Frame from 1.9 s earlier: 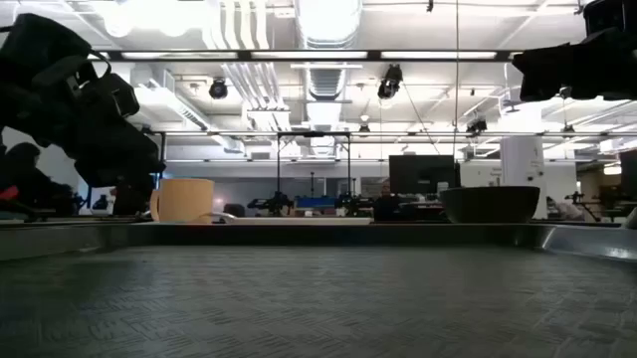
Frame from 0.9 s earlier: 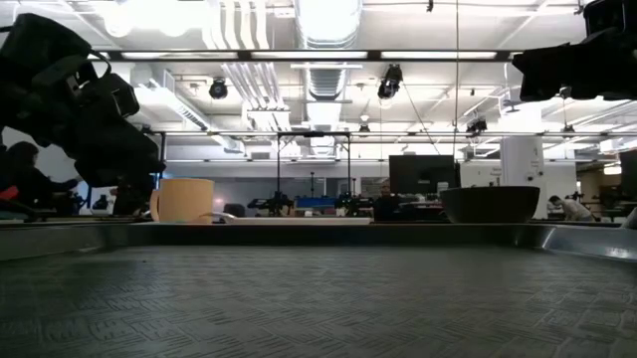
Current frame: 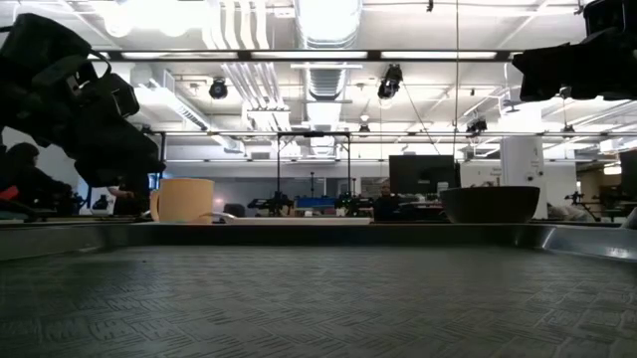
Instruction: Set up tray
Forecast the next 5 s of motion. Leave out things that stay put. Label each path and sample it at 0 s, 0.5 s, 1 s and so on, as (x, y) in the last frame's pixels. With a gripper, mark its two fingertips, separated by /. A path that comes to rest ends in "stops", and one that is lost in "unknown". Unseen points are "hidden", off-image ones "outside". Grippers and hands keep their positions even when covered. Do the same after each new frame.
robot's left gripper: (158, 175)/(155, 160) (158, 175)/(155, 160) (158, 175)/(155, 160) (166, 155)/(165, 135) (187, 125)/(189, 105) (182, 57)/(180, 38) (195, 89)/(206, 82) (198, 140)/(206, 137) (186, 178)/(186, 176) (174, 202)/(173, 202) (183, 192)/(183, 192)
robot's right gripper: (520, 59)/(513, 61) (520, 55)/(513, 60) (485, 96)/(486, 104) (490, 98)/(491, 106) (501, 98)/(502, 105) (502, 98)/(503, 105) (490, 110)/(493, 121) (483, 128)/(496, 154) stops

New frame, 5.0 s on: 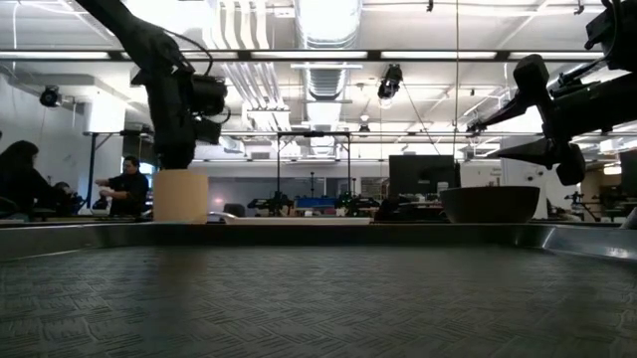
light orange mug: (180, 197) (207, 148) (185, 160) (163, 183) (150, 194) stops
robot's left gripper: (183, 192)/(183, 192) (205, 150)/(205, 150) (186, 155)/(186, 155) (163, 182)/(163, 182) (150, 185)/(151, 184) (155, 170)/(162, 162) (170, 118)/(172, 103) (174, 94)/(181, 77) (183, 88)/(191, 69) (183, 88)/(191, 69) (189, 89)/(197, 71)
robot's right gripper: (480, 128)/(494, 154) (481, 131)/(495, 157) (481, 131)/(495, 157) (479, 131)/(491, 157) (475, 128)/(486, 158) (473, 110)/(481, 139) (454, 82)/(465, 109) (398, 158)/(421, 172) (355, 200)/(376, 205) (362, 224)/(378, 226) (367, 223)/(375, 224)

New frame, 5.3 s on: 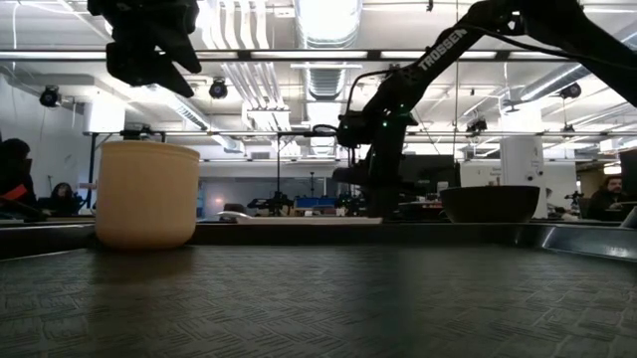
white plate: (309, 223) (317, 205) (341, 168) (377, 137) (429, 121) (353, 124) (314, 268) (314, 286) stops
dark gray bowl: (490, 206) (490, 206) (490, 206) (490, 206) (490, 206) (490, 206) (490, 206) (490, 206) (490, 206) (482, 205) (470, 203)
metal utensil with teal handle: (223, 217) (239, 221) hidden hidden hidden hidden hidden hidden hidden hidden hidden
robot's left gripper: (191, 88)/(200, 69) (191, 89)/(200, 70) (186, 107)/(194, 90) (187, 114)/(196, 97) stops
robot's right gripper: (371, 226)/(373, 226) (371, 185)/(371, 185) (415, 152)/(415, 152) (417, 126)/(417, 126) (420, 148)/(420, 148) (391, 193)/(391, 193) (358, 188)/(364, 202) (443, 159)/(458, 159) (483, 163)/(499, 159) (503, 193)/(515, 189) (498, 217)/(508, 216)

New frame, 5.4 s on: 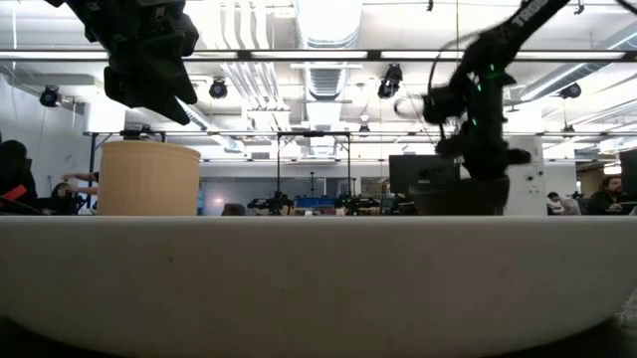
dark gray bowl: (460, 202) (414, 108) (373, 105) (312, 137) (316, 143) (320, 149) (323, 155) stops
robot's left gripper: (187, 115)/(195, 99) (187, 115)/(195, 99) (185, 115)/(192, 98) (174, 118)/(179, 102) (159, 135)/(163, 120) (180, 119)/(185, 104) (192, 124)/(201, 113) (193, 127)/(201, 118) stops
robot's right gripper: (480, 200)/(480, 200) (429, 135)/(429, 135) (408, 169)/(408, 169) (367, 169)/(374, 176) (363, 127)/(384, 149) (370, 163)/(395, 170) (374, 225)/(398, 226) (373, 241)/(387, 242) (379, 241)/(381, 241) (372, 235)/(382, 235) (422, 182)/(444, 181)

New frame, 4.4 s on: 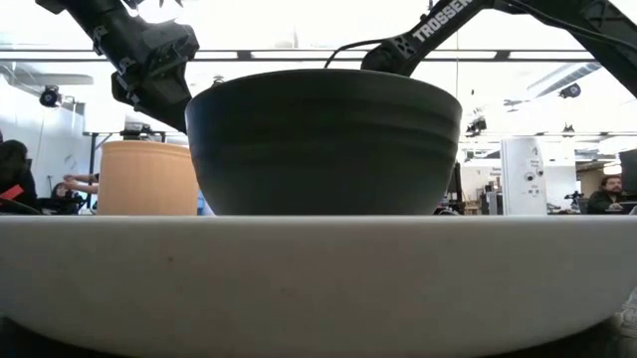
white plate: (314, 286) (314, 286) (314, 286) (314, 286) (314, 286) (314, 286) (314, 286) (314, 286) (314, 286) (305, 286) (272, 284)
dark gray bowl: (323, 155) (323, 155) (323, 155) (323, 155) (323, 155) (323, 155) (323, 155) (323, 155) (321, 155) (302, 154) (263, 155)
gray cloth napkin: (633, 221) (633, 221) (633, 221) (633, 221) (633, 221) (633, 221) (633, 221) (619, 194) (605, 191) (613, 239) (611, 234)
robot's left gripper: (190, 126)/(198, 117) (189, 128)/(197, 119) (190, 127)/(198, 119) (189, 130)/(196, 122) (186, 134)/(194, 126) (187, 133)/(195, 126) (186, 134)/(196, 126) (186, 135)/(195, 126) (185, 136)/(194, 128) (183, 138)/(190, 129) (168, 146)/(174, 139)
robot's right gripper: (377, 238)/(382, 239) (394, 192)/(415, 192) (542, 175)/(550, 176) outside/(591, 193) outside/(628, 225) outside/(606, 234) outside outside (594, 188)/(591, 188) outside outside/(579, 233)

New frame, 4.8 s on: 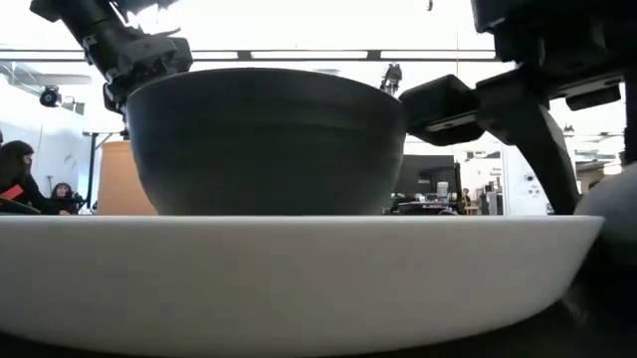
white plate: (279, 284) (263, 283) (260, 282) (237, 284) (220, 284) (211, 284) stops
dark gray bowl: (267, 155) (257, 156) (255, 156) (246, 155) (229, 155) (218, 154) stops
gray cloth napkin: (615, 229) (605, 243) (603, 246) (590, 257) (580, 261) (575, 263) stops
robot's left gripper: (176, 142)/(183, 133) (165, 148)/(171, 141) (157, 159)/(162, 154) (153, 164)/(158, 158) stops
robot's right gripper: outside/(594, 248) (561, 180)/(512, 185) (551, 225)/(547, 219) (512, 257)/(504, 251) (503, 232)/(499, 226) (383, 174)/(394, 175) (376, 217)/(389, 217) (376, 243)/(388, 242) (383, 238)/(384, 238) (427, 140)/(428, 141) (501, 160)/(506, 162)

